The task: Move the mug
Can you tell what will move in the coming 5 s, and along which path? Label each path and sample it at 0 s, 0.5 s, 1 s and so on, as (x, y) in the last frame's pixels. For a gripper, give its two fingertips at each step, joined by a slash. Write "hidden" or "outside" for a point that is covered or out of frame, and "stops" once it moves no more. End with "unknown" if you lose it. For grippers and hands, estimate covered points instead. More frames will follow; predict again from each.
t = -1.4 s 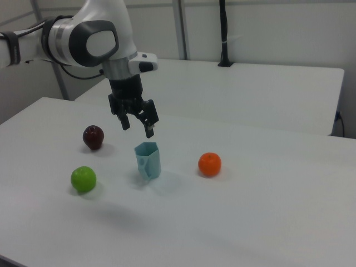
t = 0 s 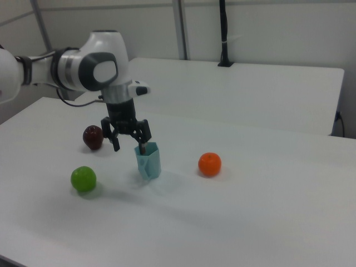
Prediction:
light blue mug: (148, 161) (148, 161) (148, 160) (148, 157) (148, 154) (148, 149) (149, 140) (144, 151) (136, 169) (132, 182) (132, 186)
gripper: (142, 153)/(118, 150) (151, 170)/(130, 169) (150, 175)/(134, 174) (146, 176)/(138, 175) (145, 175)/(139, 175) (145, 163)/(138, 163) (143, 156)/(136, 155) (140, 163)/(133, 162) (128, 184)/(122, 183) (123, 202)/(116, 200) (124, 203)/(118, 201)

